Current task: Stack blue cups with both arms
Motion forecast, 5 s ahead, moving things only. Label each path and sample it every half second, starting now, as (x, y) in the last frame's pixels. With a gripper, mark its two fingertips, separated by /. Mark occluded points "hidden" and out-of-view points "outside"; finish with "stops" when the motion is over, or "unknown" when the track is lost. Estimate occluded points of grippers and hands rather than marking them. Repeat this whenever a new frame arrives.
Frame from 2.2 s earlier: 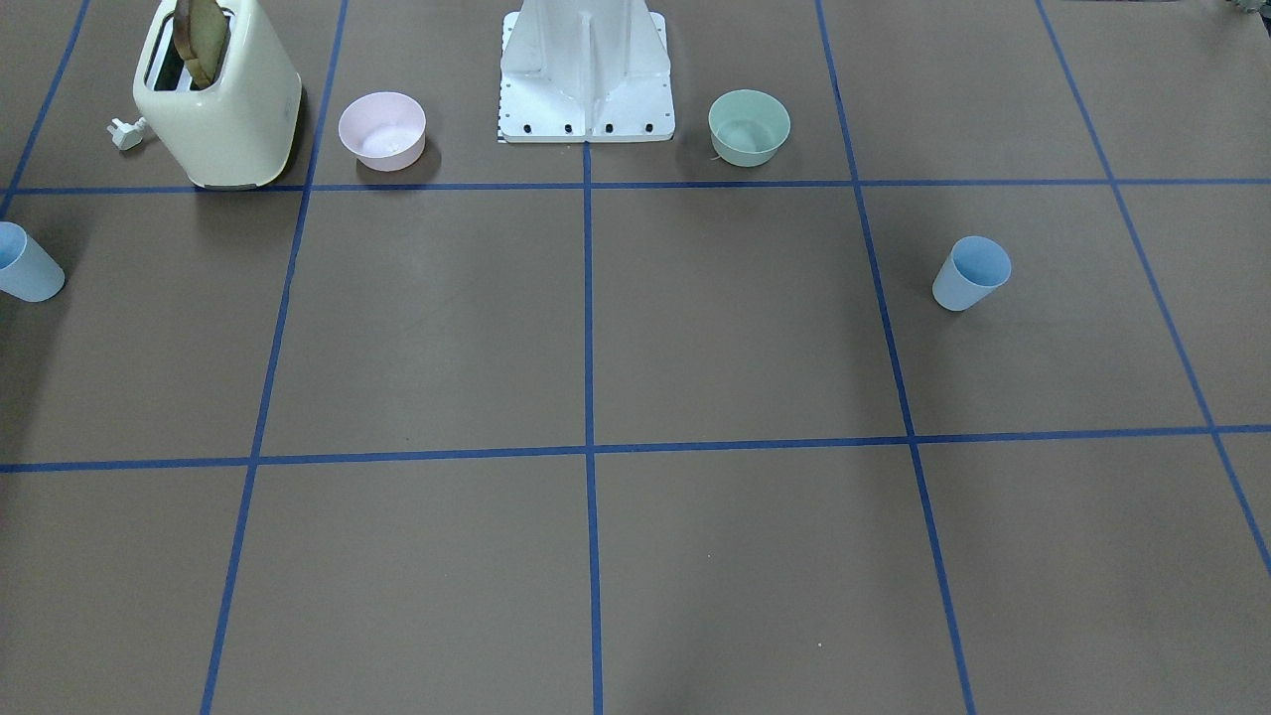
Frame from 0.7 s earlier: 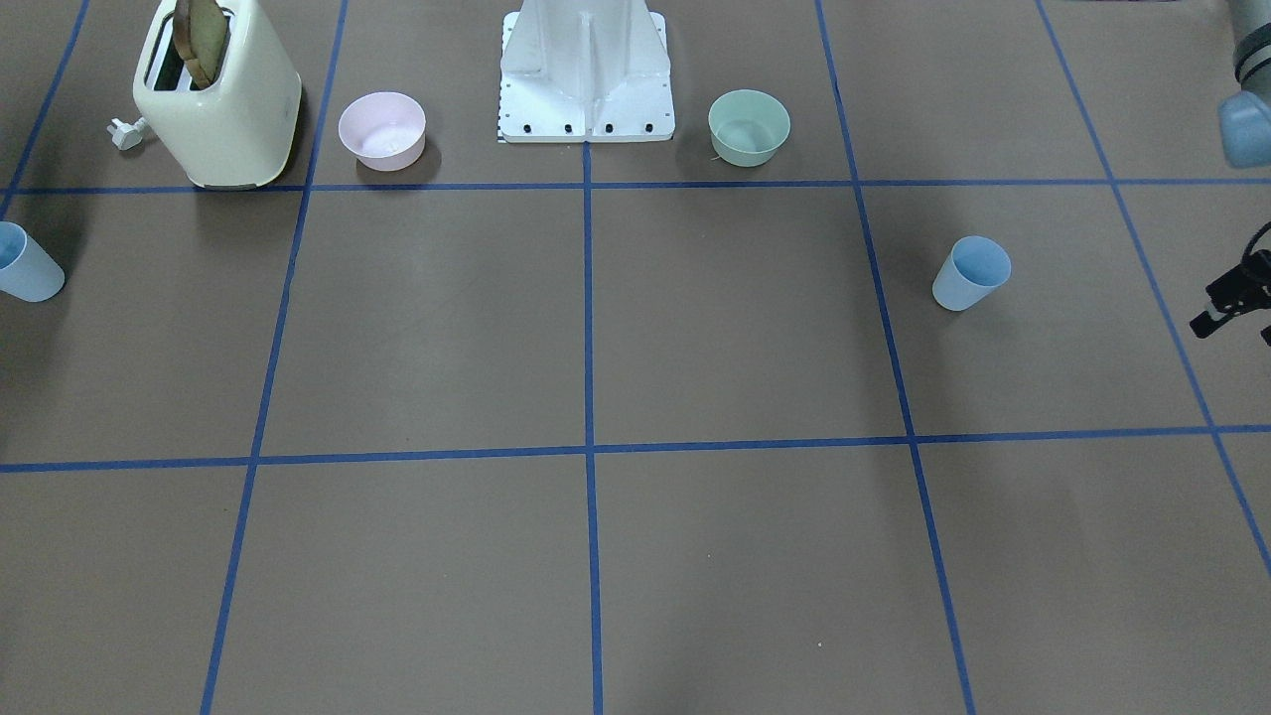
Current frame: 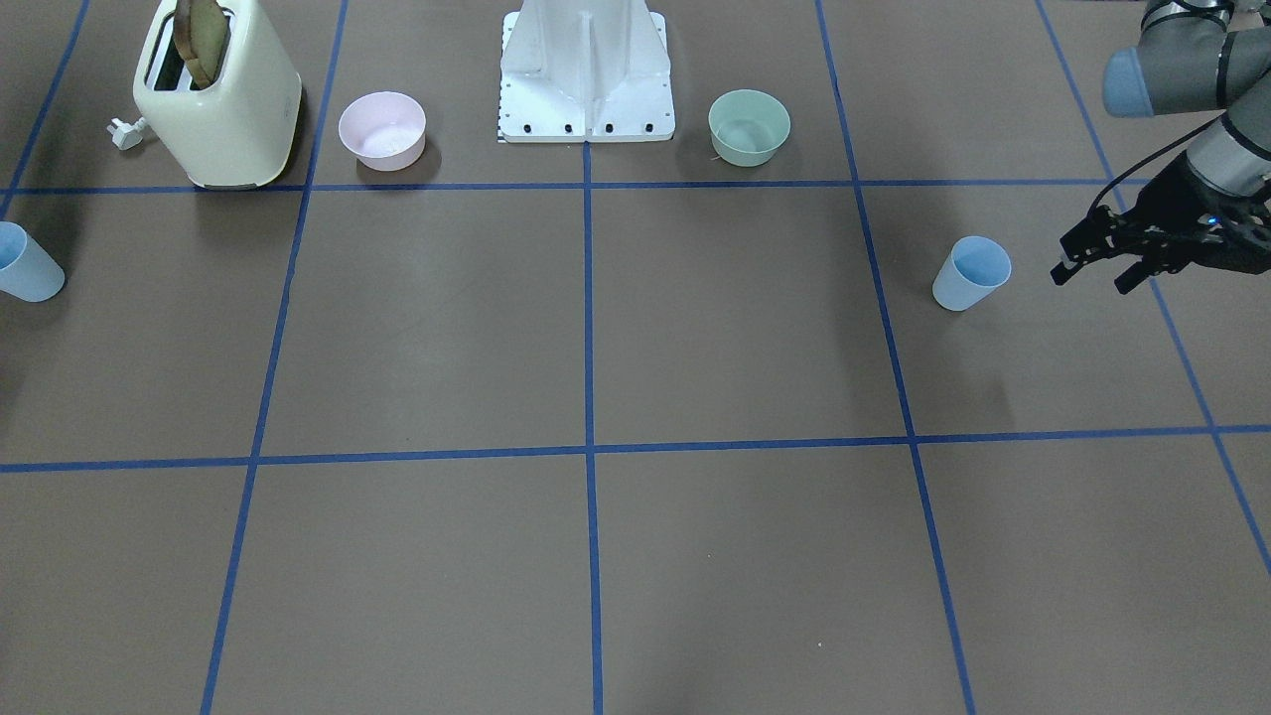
light blue cup: (971, 274) (971, 274) (971, 274) (971, 274) (937, 273) (891, 271) (842, 268) (786, 260) (730, 252) (695, 254) (665, 258)
robot's left gripper: (1121, 292)/(1060, 283) (1054, 281)/(994, 274) (1038, 279)/(980, 271) (1029, 280)/(979, 274) (992, 281)/(988, 281) (940, 281)/(938, 281) (870, 276)/(868, 276) (799, 263)/(797, 263) (762, 257)/(760, 257) (718, 255)/(716, 255) (684, 264)/(682, 265)

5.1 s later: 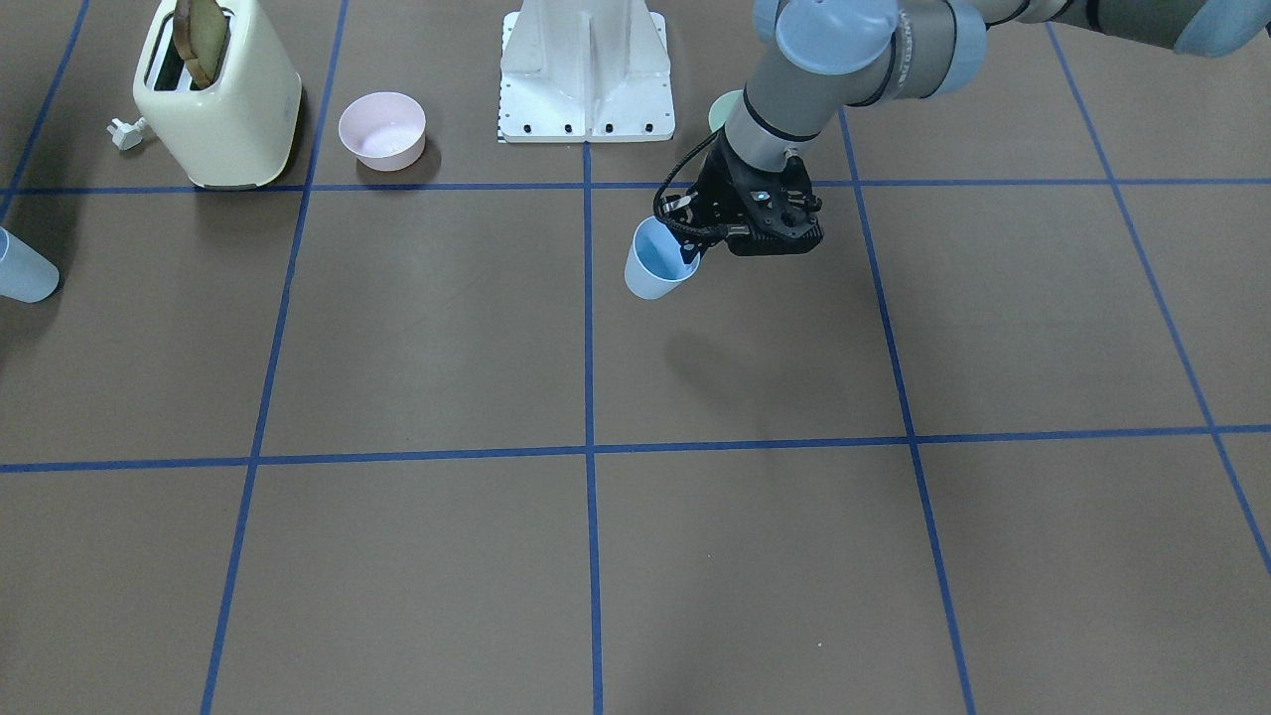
light blue cup: (661, 258) (637, 269) (614, 278) (600, 276) (596, 278) stops
light blue cup: (14, 264) (9, 285) (4, 306) (0, 326) (1, 324) (3, 321) (27, 310) (142, 280) (290, 260) (406, 259) (507, 258)
robot's left gripper: (682, 265)/(679, 266) (659, 276)/(657, 276) (640, 278)/(638, 278) (629, 277)/(627, 278) (625, 285)/(623, 285) (625, 287)/(615, 288) (652, 273)/(586, 274) (733, 277)/(661, 273) (882, 314)/(806, 304) (1082, 366)/(1005, 349) (1252, 409)/(1171, 389)
robot's right gripper: outside outside outside outside outside outside outside (99, 288)/(95, 288) (258, 263)/(254, 262) (398, 260)/(394, 259) (476, 255)/(473, 254)

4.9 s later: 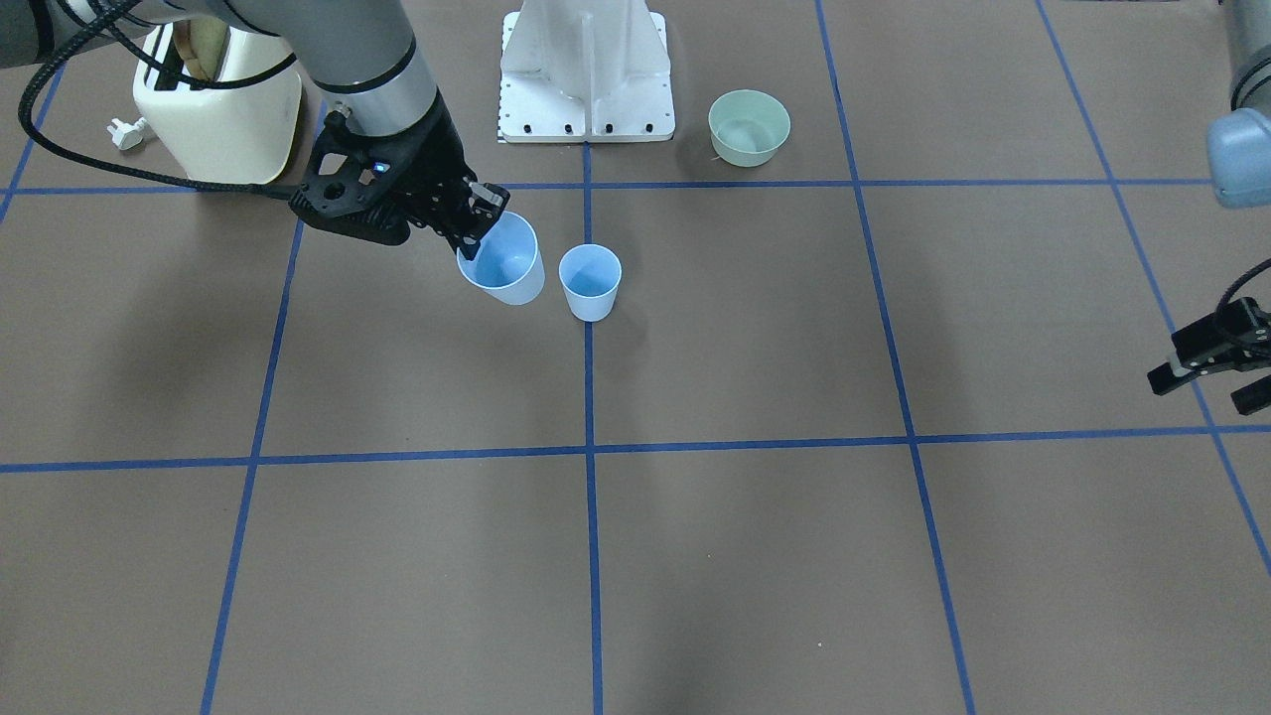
light blue cup: (502, 258) (533, 260) (564, 261) (580, 260) (585, 255) (589, 251) (588, 253) (586, 256) (589, 272) stops
robot's left gripper: (1229, 405)/(1149, 386) outside outside stops
robot's right gripper: (468, 255)/(465, 254) (504, 259)/(501, 258) (533, 256)/(530, 256) (557, 255)/(554, 255) (562, 246)/(560, 246) (562, 244)/(559, 244) (561, 244)/(558, 244) (560, 249)/(557, 249) (571, 253)/(547, 248) (566, 265)/(497, 255) (389, 328)/(303, 321)

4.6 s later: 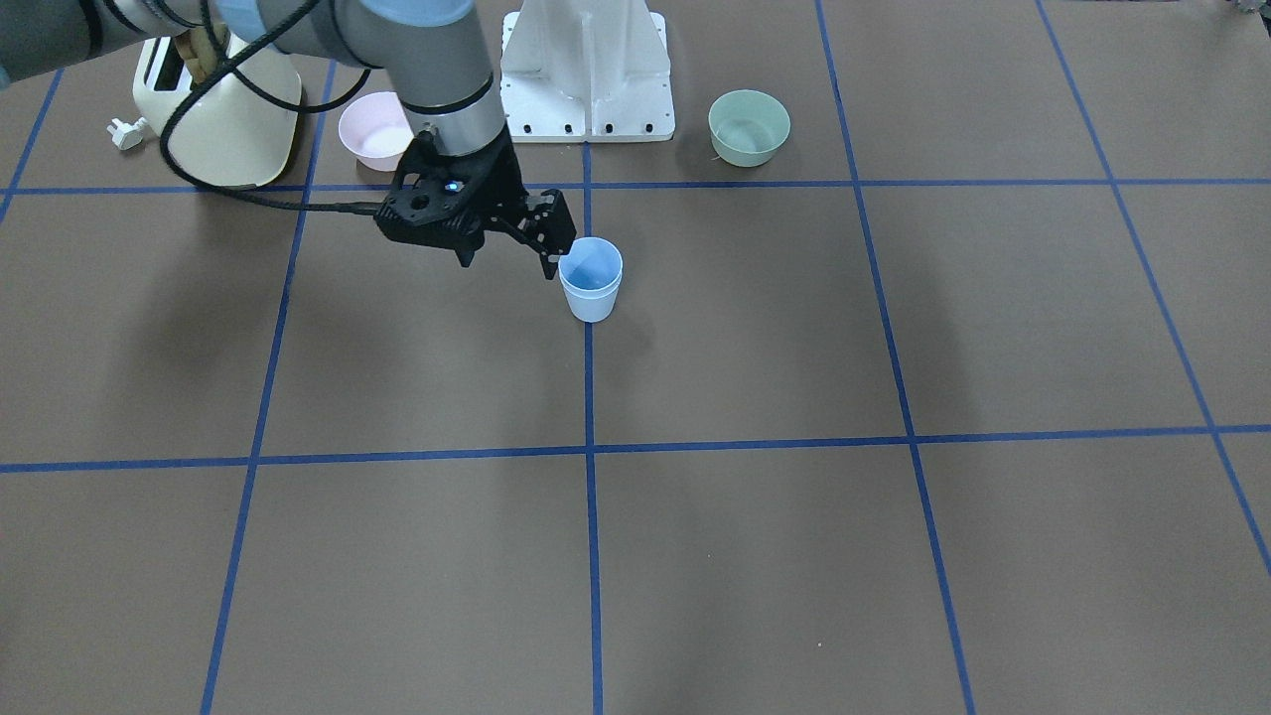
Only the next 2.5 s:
robot's right gripper: (533, 282)/(456, 273) (320, 340)/(231, 335) (33, 349)/outside outside outside outside

